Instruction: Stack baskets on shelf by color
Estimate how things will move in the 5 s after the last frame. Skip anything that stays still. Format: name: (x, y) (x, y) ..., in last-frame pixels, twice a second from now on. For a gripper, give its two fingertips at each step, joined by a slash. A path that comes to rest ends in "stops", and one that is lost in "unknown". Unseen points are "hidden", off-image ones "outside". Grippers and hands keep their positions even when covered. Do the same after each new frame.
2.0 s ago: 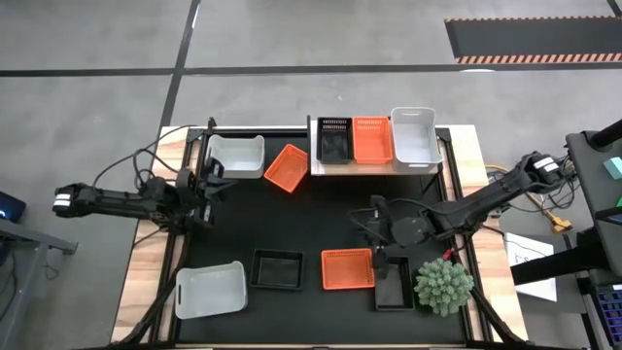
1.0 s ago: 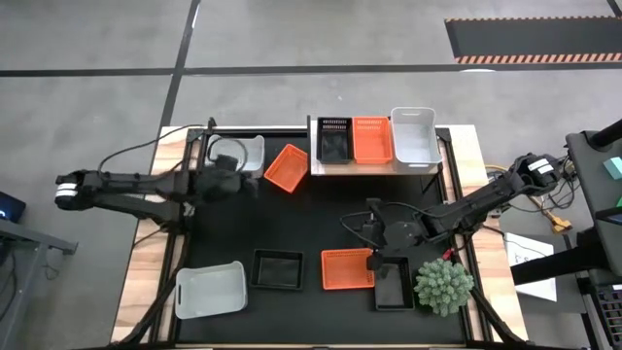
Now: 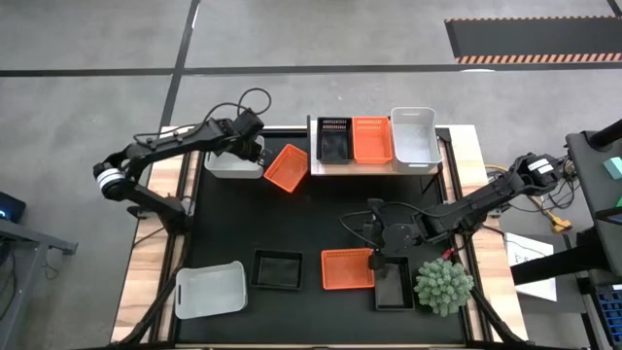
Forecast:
white plastic basket: (235, 157) (235, 157) (235, 157) (235, 157) (234, 157) (235, 169) (241, 186) (244, 193) stops
left gripper: (243, 157)/(234, 145) (240, 154)/(231, 143) (240, 153)/(231, 141) (236, 147)/(233, 142) (235, 148)/(233, 144) (241, 162)/(239, 159) (251, 180)/(250, 177) (258, 195)/(259, 182) (276, 202)/(275, 186) (279, 203)/(278, 188) (266, 198)/(266, 184)
right gripper: (371, 241)/(371, 226) (371, 241)/(371, 226) (371, 241)/(371, 226) (371, 241)/(371, 226) (371, 241)/(371, 226) (371, 241)/(371, 226) (371, 241)/(371, 226) (371, 242)/(371, 226) (357, 242)/(357, 227) (328, 240)/(328, 224) (289, 224)/(289, 208)

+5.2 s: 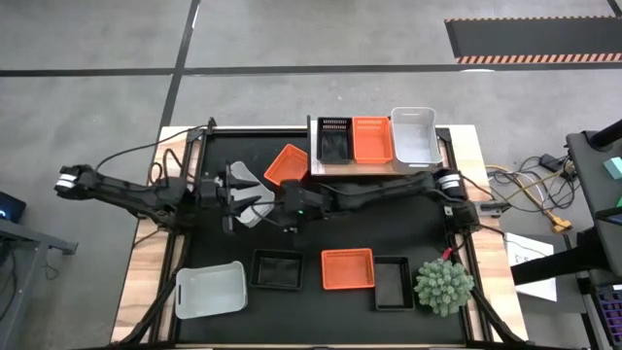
white plastic basket: (244, 193) (244, 193) (249, 196) (255, 200) (267, 192) (309, 154) (373, 124) (415, 120) (427, 121) (422, 122) (421, 122)
left gripper: (261, 196)/(260, 183) (253, 193)/(252, 180) stops
right gripper: (274, 218)/(273, 202) (260, 214)/(259, 199) (259, 214)/(258, 203) (262, 214)/(260, 208) (276, 203)/(274, 199) (320, 174)/(318, 170) (379, 152)/(379, 148) (415, 149)/(415, 145) (423, 152)/(423, 149) (419, 154)/(419, 150) (417, 155)/(417, 151)

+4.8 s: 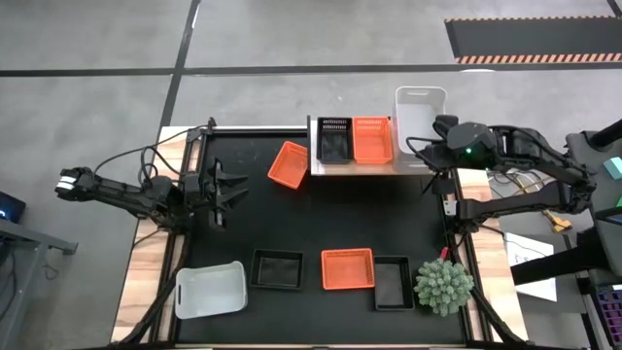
white plastic basket: (420, 122) (422, 122) (424, 123) (423, 123) (422, 126) (420, 131) stops
right gripper: (418, 155)/(418, 151) (416, 155)/(416, 151) (417, 156)/(417, 152) (415, 156)/(415, 152) (415, 158)/(415, 154) (416, 160)/(416, 157) (418, 162)/(418, 158) (419, 163)/(419, 159) (417, 166)/(417, 160) (413, 171)/(413, 158) (402, 178)/(403, 165)

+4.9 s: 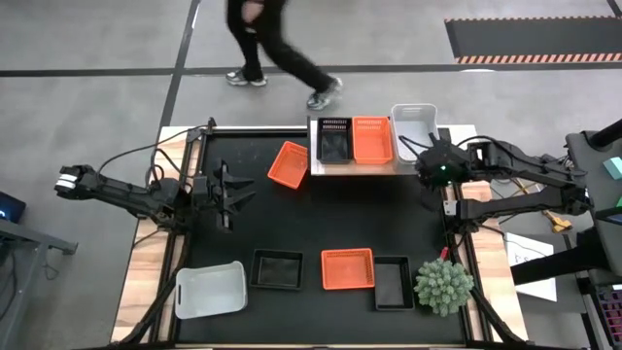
orange plastic basket: (348, 268) (348, 268) (348, 268) (348, 268) (347, 267) (342, 261) (337, 254) (334, 248) (336, 244) (337, 235) (330, 205)
right gripper: (408, 172)/(408, 159) (379, 201)/(381, 187) (357, 222)/(359, 207) (338, 241)/(337, 227) (324, 259)/(319, 244) (329, 259)/(323, 246) (333, 259)/(328, 248) (337, 259)/(332, 250) (337, 258)/(334, 252) (337, 251)/(335, 247) (335, 223)/(333, 219)

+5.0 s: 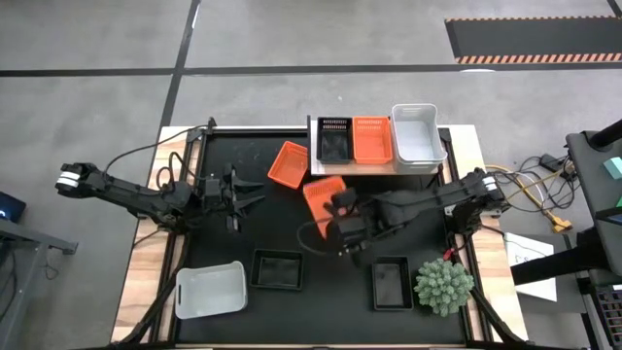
orange plastic basket: (330, 205) (351, 141) (371, 120) (372, 126) (372, 132) (372, 138) stops
left gripper: (266, 197)/(265, 184) (266, 197)/(265, 184) (266, 197)/(265, 184) (266, 197)/(265, 184) (266, 197)/(265, 184) (266, 197)/(265, 184) (266, 197)/(265, 184) (271, 195)/(270, 182) (282, 193)/(280, 182) (299, 196)/(295, 185) (308, 189)/(304, 178)
right gripper: (335, 223)/(333, 219) (354, 158)/(352, 155) (370, 138)/(368, 134) (370, 143)/(368, 139) (370, 147)/(368, 143) (370, 151)/(368, 146) (369, 154)/(366, 144) (370, 171)/(368, 159) (373, 184)/(372, 171) (371, 192)/(371, 182) (366, 198)/(366, 193)

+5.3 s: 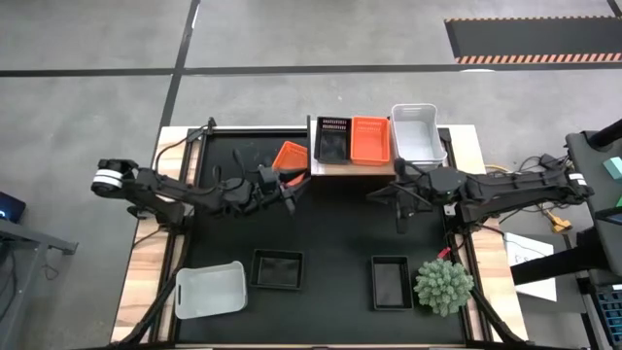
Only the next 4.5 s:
orange plastic basket: (291, 164) (291, 164) (291, 164) (291, 164) (291, 164) (288, 165) (285, 179) (286, 192) (289, 197) (293, 202)
left gripper: (311, 179)/(307, 168) (316, 169)/(308, 160) (315, 180)/(309, 171) (287, 183)/(283, 172) (283, 179)/(275, 170) (278, 176)/(272, 172) (274, 187)/(270, 185) (281, 199)/(278, 196) (294, 206)/(293, 199) (307, 212)/(307, 203)
right gripper: (366, 198)/(366, 194) (366, 200)/(366, 196) (370, 206)/(370, 202) (374, 206)/(374, 202) (374, 206)/(374, 202) (374, 206)/(374, 202) (374, 206)/(374, 202) (369, 207)/(369, 203) (362, 208)/(362, 203) (354, 209)/(354, 204)

